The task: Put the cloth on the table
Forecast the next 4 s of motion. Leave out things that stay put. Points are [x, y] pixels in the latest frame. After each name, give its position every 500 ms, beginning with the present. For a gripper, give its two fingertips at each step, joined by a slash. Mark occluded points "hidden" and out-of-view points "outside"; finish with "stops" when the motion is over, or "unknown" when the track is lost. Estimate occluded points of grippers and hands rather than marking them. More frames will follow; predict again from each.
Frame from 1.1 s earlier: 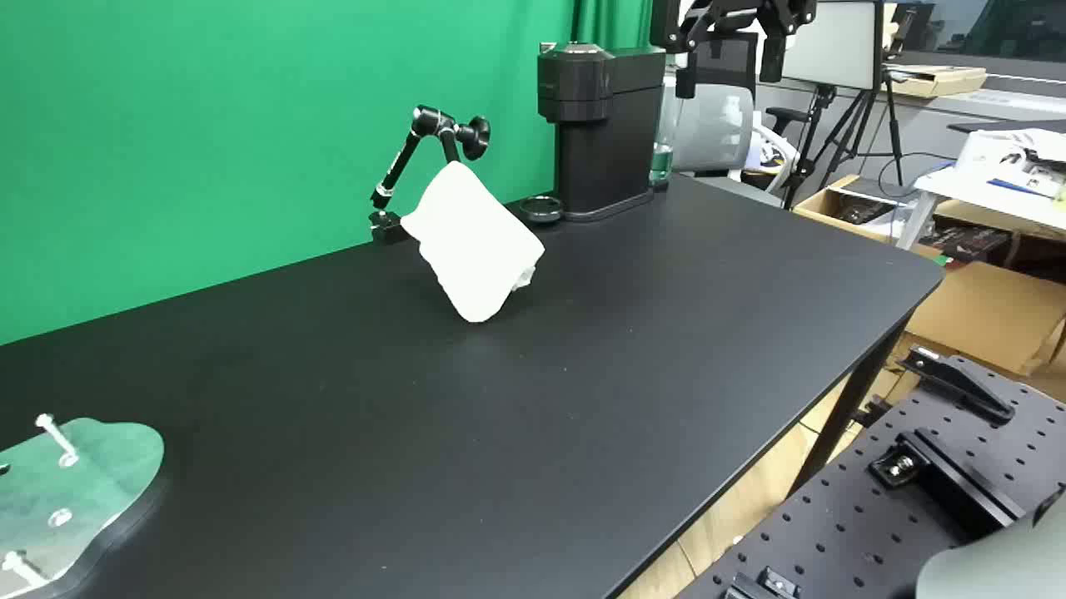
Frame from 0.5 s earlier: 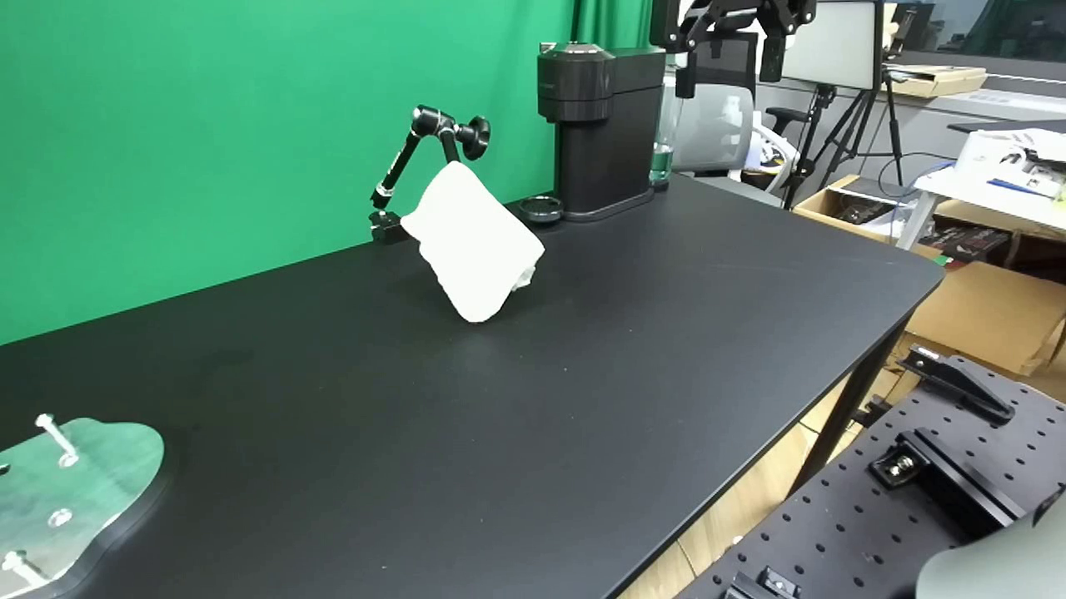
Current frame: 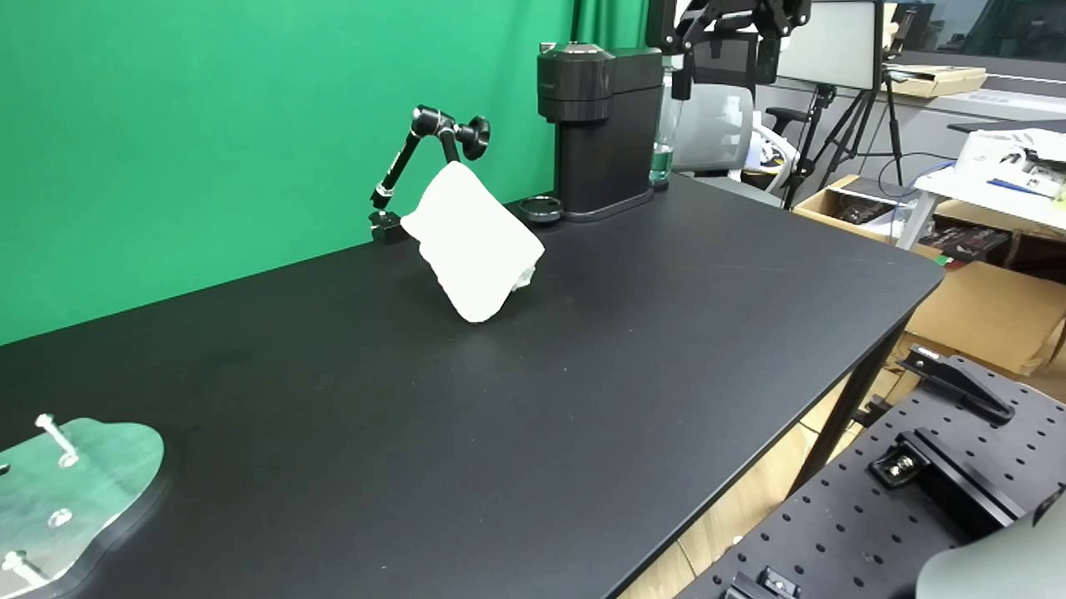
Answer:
white cloth: [473, 243] [473, 243] [473, 243] [473, 243] [472, 241] [536, 218] [607, 199] [600, 215] [581, 263]
gripper: [758, 81]/[683, 97] [618, 132]/[561, 154] [535, 184]/[489, 218] [525, 208]/[489, 241] [502, 227]/[485, 239] [542, 190]/[542, 191] [631, 163]/[630, 163] [620, 179]/[619, 179] [606, 198]/[580, 207]

